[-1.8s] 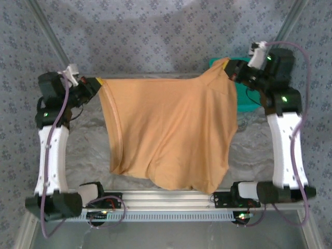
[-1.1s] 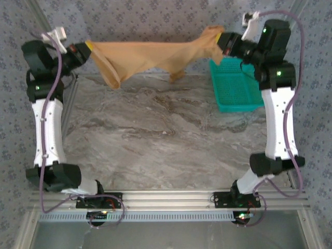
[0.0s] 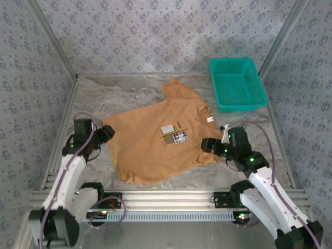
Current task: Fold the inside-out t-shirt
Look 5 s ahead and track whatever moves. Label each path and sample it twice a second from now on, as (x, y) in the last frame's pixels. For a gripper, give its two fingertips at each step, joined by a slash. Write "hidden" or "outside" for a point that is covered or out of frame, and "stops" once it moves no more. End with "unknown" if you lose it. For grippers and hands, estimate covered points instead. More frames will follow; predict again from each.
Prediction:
orange t-shirt: (163, 136) (163, 136) (163, 128) (163, 121) (163, 120) (163, 118) (164, 116) (166, 113) stops
robot's left gripper: (104, 138)/(112, 132) (108, 127)/(111, 122) (115, 108)/(117, 105) (112, 96)/(116, 93) (123, 135)/(127, 134) (117, 146)/(122, 146) (110, 146)/(110, 146) (108, 136)/(108, 136) (103, 139)/(107, 136) (123, 142)/(128, 140) (125, 145)/(126, 144)
robot's right gripper: (202, 143)/(215, 146) (187, 114)/(195, 117) (188, 109)/(196, 113) (189, 94)/(196, 97) (172, 115)/(178, 116) (181, 125)/(187, 127) (190, 124)/(190, 124) (195, 123)/(195, 123) (198, 122)/(198, 122) stops

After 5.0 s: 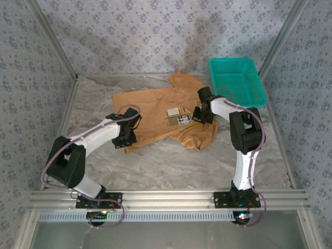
robot's left gripper: (125, 145)/(126, 144) (124, 146)/(128, 145) (125, 145)/(125, 145) (131, 134)/(131, 134) (123, 143)/(126, 142) (125, 153)/(131, 151) (128, 153)/(132, 151) (129, 152)/(129, 152) (130, 137)/(130, 137) (122, 153)/(126, 151) (132, 148)/(141, 145)
robot's right gripper: (198, 122)/(198, 122) (198, 122)/(198, 122) (198, 121)/(198, 121) (199, 119)/(199, 119) (199, 118)/(199, 118) (198, 117)/(199, 117) (191, 118)/(191, 118) (183, 122)/(183, 122) (187, 120)/(187, 120) (190, 117)/(190, 117) (190, 117)/(190, 117)

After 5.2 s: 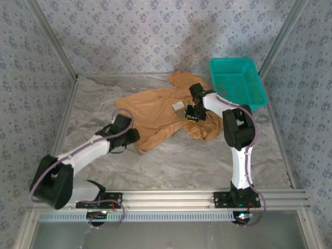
orange t-shirt: (171, 110) (170, 111) (172, 119) (172, 119) (172, 118) (172, 117) (172, 117) (172, 118) (170, 118) (169, 120) (170, 121)
robot's left gripper: (130, 138)/(136, 135) (130, 113)/(133, 111) (126, 109)/(130, 107) (131, 147)/(136, 146) (117, 156)/(121, 154) (111, 154)/(116, 152) (122, 153)/(126, 151) (126, 150)/(127, 150) (111, 138)/(111, 138) (114, 152)/(116, 150) (116, 159)/(119, 155)
robot's right gripper: (191, 120)/(191, 120) (190, 131)/(190, 131) (193, 149)/(193, 149) (186, 130)/(186, 130) (191, 126)/(191, 127) (192, 125)/(192, 125) (193, 131)/(199, 132) (199, 158)/(210, 159) (205, 156)/(205, 156) (215, 155)/(215, 155) (215, 157)/(216, 157)

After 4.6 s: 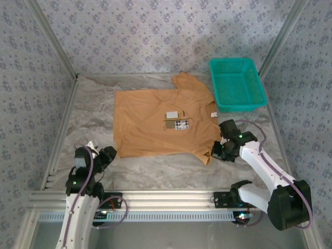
orange t-shirt: (169, 121) (170, 121) (170, 121) (170, 125) (170, 126) (168, 122) (161, 114) stops
robot's left gripper: (113, 152)/(115, 149) (118, 157)/(122, 154) (124, 155)/(128, 152) (111, 161)/(115, 158) (117, 135)/(121, 132) (128, 125)/(131, 123) (114, 104)/(117, 102) (121, 117)/(125, 114) (116, 130)/(119, 127) (115, 132)/(118, 129) (109, 128)/(113, 125)
robot's right gripper: (215, 156)/(215, 156) (215, 157)/(215, 157) (217, 158)/(217, 158) (224, 156)/(224, 157) (221, 147)/(230, 153) (196, 125)/(206, 128) (184, 103)/(193, 106) (183, 129)/(191, 129) (187, 149)/(190, 149) (194, 166)/(195, 166) (198, 155)/(202, 156)

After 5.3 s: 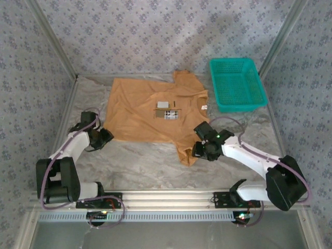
orange t-shirt: (161, 113) (161, 113) (161, 113) (161, 113) (158, 101) (156, 101) (154, 118) (154, 132) (161, 129) (163, 131) (161, 139)
robot's left gripper: (107, 142)/(111, 138) (105, 144)/(109, 140) (104, 139)/(106, 137) (104, 132)/(104, 132) (98, 106)/(98, 106) (71, 62)/(71, 62) (45, 40)/(45, 40) (103, 97)/(103, 97) (99, 103)/(106, 95) (125, 127)/(132, 120) (116, 139)/(124, 132)
robot's right gripper: (196, 154)/(204, 156) (192, 157)/(201, 159) (191, 157)/(200, 159) (194, 154)/(194, 154) (207, 117)/(207, 117) (235, 68)/(235, 68) (251, 59)/(251, 59) (200, 79)/(200, 79) (187, 87)/(198, 92) (188, 128)/(195, 130) (189, 139)/(196, 141)

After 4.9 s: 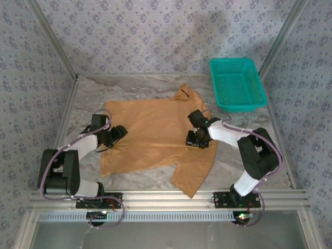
robot's left gripper: (118, 140)/(126, 133) (113, 126)/(121, 119) (115, 127)/(123, 121) (116, 127)/(123, 121) (117, 126)/(123, 121) (117, 127)/(124, 122) (119, 129)/(126, 124) (121, 130)/(127, 125) stops
robot's right gripper: (189, 144)/(196, 145) (180, 92)/(186, 94) (180, 96)/(187, 97) (180, 95)/(188, 96) (183, 96)/(185, 96) (177, 78)/(178, 78) (188, 93)/(193, 93) (187, 93)/(193, 93) (182, 91)/(188, 91) (184, 95)/(184, 95) (178, 78)/(178, 78)

